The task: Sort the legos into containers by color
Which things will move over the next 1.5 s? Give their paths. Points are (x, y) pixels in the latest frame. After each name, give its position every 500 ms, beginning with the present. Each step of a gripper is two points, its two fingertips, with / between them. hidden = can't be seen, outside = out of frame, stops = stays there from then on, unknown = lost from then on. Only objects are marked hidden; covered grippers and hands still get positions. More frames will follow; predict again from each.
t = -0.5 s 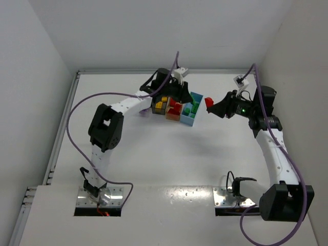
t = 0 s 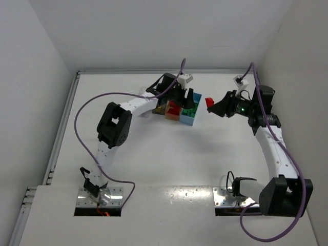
red lego brick: (210, 103) (192, 97) (177, 95) (175, 104)
robot's left gripper: (187, 102)/(195, 106) (146, 57)/(159, 61) (123, 86)/(137, 85) (116, 88)/(131, 87)
robot's right gripper: (208, 108)/(211, 107) (185, 97)/(188, 96) (176, 98)/(179, 98) (172, 100)/(179, 101)

